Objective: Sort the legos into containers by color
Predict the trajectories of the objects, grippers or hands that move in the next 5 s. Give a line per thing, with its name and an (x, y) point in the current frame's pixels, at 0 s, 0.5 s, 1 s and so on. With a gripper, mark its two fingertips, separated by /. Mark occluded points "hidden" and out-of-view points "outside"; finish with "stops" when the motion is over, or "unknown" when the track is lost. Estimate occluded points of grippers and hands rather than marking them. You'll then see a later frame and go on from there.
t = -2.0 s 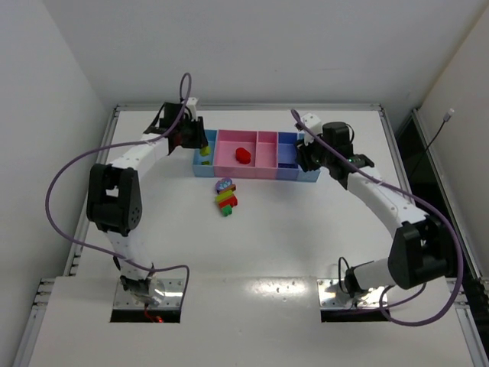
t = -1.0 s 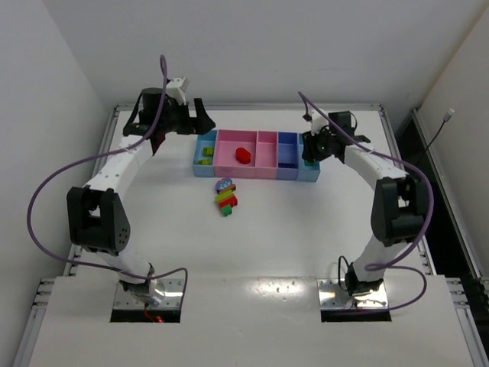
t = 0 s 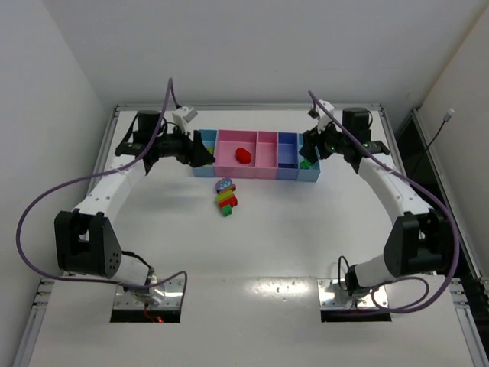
small green brick: (227, 210) (227, 210) (227, 210) hidden hidden hidden hidden hidden (253, 166) (238, 140) (228, 132)
red rectangular brick: (228, 203) (228, 203) (228, 203) hidden hidden hidden hidden hidden (249, 174) (237, 147) (228, 139)
thin brown plate: (226, 200) (226, 200) (226, 200) hidden hidden hidden hidden hidden (247, 178) (236, 152) (228, 145)
long lime brick: (224, 196) (224, 196) hidden hidden hidden hidden hidden hidden (244, 183) (236, 157) (228, 149)
robot's left gripper: (204, 153)/(215, 159) (219, 197)/(220, 214) (222, 197)/(212, 213) (238, 204)/(225, 214) (238, 211)/(224, 220) (237, 211)/(223, 219) (235, 209)/(224, 215) (236, 213)/(228, 218) (256, 177)/(257, 185) (231, 132)/(238, 131) (221, 130)/(227, 126)
robot's right gripper: (300, 152)/(313, 142) (299, 163)/(311, 153) (300, 165)/(312, 155) (305, 166)/(317, 157) (307, 166)/(319, 157) (307, 166)/(319, 157) (309, 166)/(321, 158) (309, 166)/(321, 158) (294, 170)/(304, 168) (275, 163)/(285, 157) (245, 170)/(257, 162)

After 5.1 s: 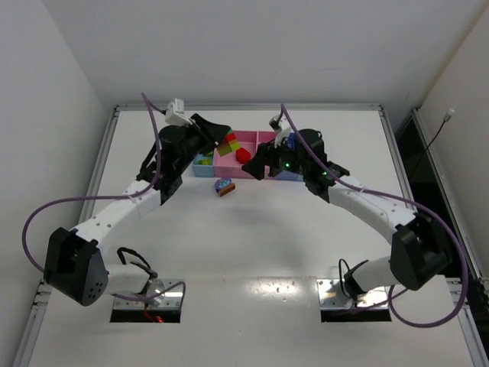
small green brick: (227, 131) (227, 129) (228, 128) (228, 128) (228, 130) (225, 130) (213, 127) (219, 134) (250, 129) (292, 145) (303, 148)
red rectangular brick: (227, 138) (227, 138) (228, 137) (228, 137) (228, 139) (228, 141) (235, 154) (258, 148) (302, 136) (323, 138) (330, 138)
thin brown plate: (227, 144) (228, 142) (229, 141) (228, 141) (228, 143) (229, 145) (237, 158) (260, 152) (303, 140) (324, 142) (331, 143)
long lime brick: (228, 148) (229, 148) (230, 146) (230, 146) (230, 147) (231, 149) (239, 162) (262, 157) (304, 144) (325, 146) (332, 147)
robot's left gripper: (221, 130)/(227, 126) (221, 128)/(227, 124) (222, 127)/(228, 124) (222, 126)/(228, 123) (222, 130)/(228, 126) (222, 130)/(228, 127) (205, 125)/(211, 121) (210, 134)/(218, 131) (246, 124)/(252, 124) (291, 142)/(296, 145) (303, 145)/(307, 149)
robot's right gripper: (242, 167)/(255, 160) (223, 159)/(236, 150) (223, 158)/(232, 152) (221, 156)/(233, 148) (224, 154)/(232, 148) (225, 154)/(231, 149) (233, 168)/(238, 162) (259, 160)/(267, 156) (298, 147)/(307, 147) (319, 150)/(327, 152) (326, 150)/(335, 152)

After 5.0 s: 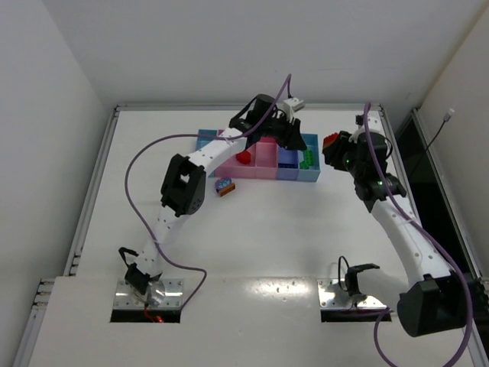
small green brick: (303, 148) (311, 161) (312, 164) hidden (312, 164) (312, 164) (312, 164) (312, 164) hidden hidden hidden
red rectangular brick: (330, 138) (331, 138) (321, 142) (298, 146) (274, 141) (270, 144) (268, 144) (263, 143) (237, 124) (181, 101) (168, 101)
thin brown plate: (331, 143) (332, 143) (322, 147) (300, 151) (277, 145) (274, 148) (271, 148) (266, 146) (241, 126) (187, 103) (174, 103)
long lime brick: (332, 147) (332, 147) (324, 151) (303, 156) (281, 148) (277, 151) (274, 151) (274, 158) (270, 167) (230, 149) (203, 141)
robot's left gripper: (303, 144)/(307, 148) (307, 148)/(315, 155) (300, 139)/(311, 147) (248, 106)/(250, 114) (260, 143)/(254, 147) (268, 146)/(263, 149) (268, 147)/(265, 149) (266, 148)/(263, 151) (245, 128)/(243, 130) (166, 94)/(168, 96) (166, 105)/(169, 106)
robot's right gripper: (326, 150)/(334, 152) (326, 150)/(335, 152) (325, 151)/(333, 152) (290, 165)/(294, 162) (280, 154)/(279, 151) (274, 157)/(273, 154) (272, 158)/(270, 155) (272, 164)/(272, 159) (275, 178)/(276, 173) (232, 157)/(237, 154) (191, 141)/(197, 138)

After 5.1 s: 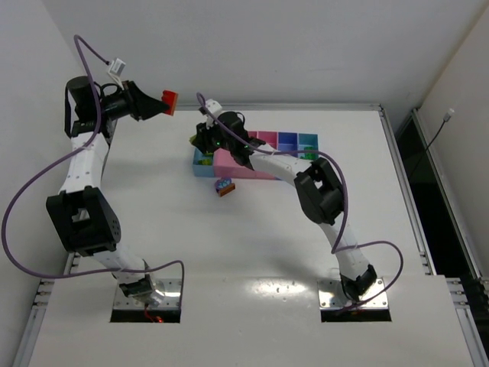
red rectangular brick: (167, 102) (167, 102) (179, 110) (219, 133) (243, 143) (247, 146) (251, 150) (247, 148) (231, 136) (237, 140) (238, 148)
thin brown plate: (173, 104) (174, 104) (186, 112) (223, 136) (246, 147) (250, 150) (255, 154) (255, 156) (259, 169) (271, 162) (273, 151)
long lime brick: (197, 140) (202, 143) hidden (205, 146) stops
robot's left gripper: (165, 104)/(169, 105) (165, 104)/(168, 105) (169, 106)/(172, 107) (221, 138)/(220, 140) (241, 144)/(239, 146) (245, 147)/(244, 149) (250, 153)/(248, 154) (248, 151)/(246, 152) (228, 137)/(227, 138) (237, 143)/(241, 145) (231, 139)/(239, 141)
robot's right gripper: (194, 142)/(201, 138) (199, 145)/(209, 138) (210, 161)/(220, 152) (240, 151)/(244, 139) (244, 166)/(248, 158) (248, 165)/(252, 157) (248, 157)/(251, 151) (249, 156)/(250, 152) (256, 174)/(257, 169) (271, 158)/(277, 154) (272, 148)/(278, 145)

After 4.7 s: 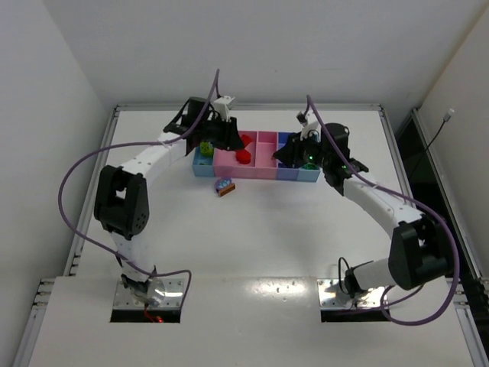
red rectangular brick: (242, 142) (234, 154) (229, 161) (225, 164) (225, 164) (225, 164) hidden hidden hidden hidden hidden
thin brown plate: (277, 155) (270, 148) (265, 157) (262, 163) stops
robot's left gripper: (237, 144)/(243, 146) (226, 139)/(241, 143) (217, 125)/(233, 128) (211, 151)/(223, 154) (215, 177)/(224, 183) (212, 180)/(221, 185) (220, 182)/(220, 182) (219, 177)/(219, 177) (217, 181)/(217, 181) (221, 181)/(221, 181) (235, 203)/(235, 203)
robot's right gripper: (275, 154)/(281, 151) (269, 145)/(275, 143) (266, 151)/(272, 148) (255, 151)/(269, 142) (262, 146)/(276, 134) (267, 157)/(280, 146) (270, 158)/(282, 147) (271, 159)/(284, 148) (274, 157)/(287, 147) stops

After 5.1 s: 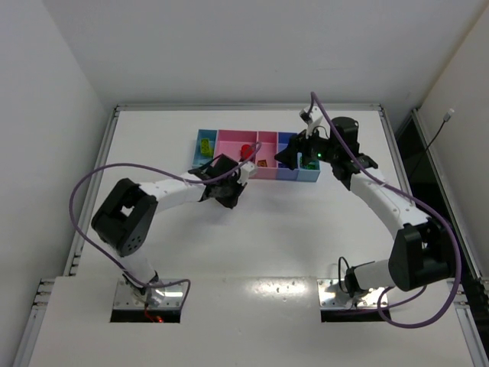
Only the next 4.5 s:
purple patterned brick with brown plate: hidden (227, 189) (227, 189) (228, 190) (246, 197) (251, 200) stops
robot's left gripper: (236, 204)/(236, 204) (228, 182)/(228, 182) (215, 179)/(215, 179) (217, 183)/(217, 183) (233, 193)/(233, 193) (243, 194)/(254, 212) (243, 197)/(246, 220) (248, 183)/(248, 206) (248, 184)/(248, 207) (252, 187)/(251, 210)
robot's right gripper: (276, 156)/(288, 147) (276, 159)/(288, 150) (276, 159)/(288, 151) (276, 160)/(288, 152) (277, 159)/(289, 151) (276, 161)/(290, 152) (276, 161)/(290, 152) (278, 160)/(292, 151) (281, 160)/(296, 153) (285, 159)/(300, 153)

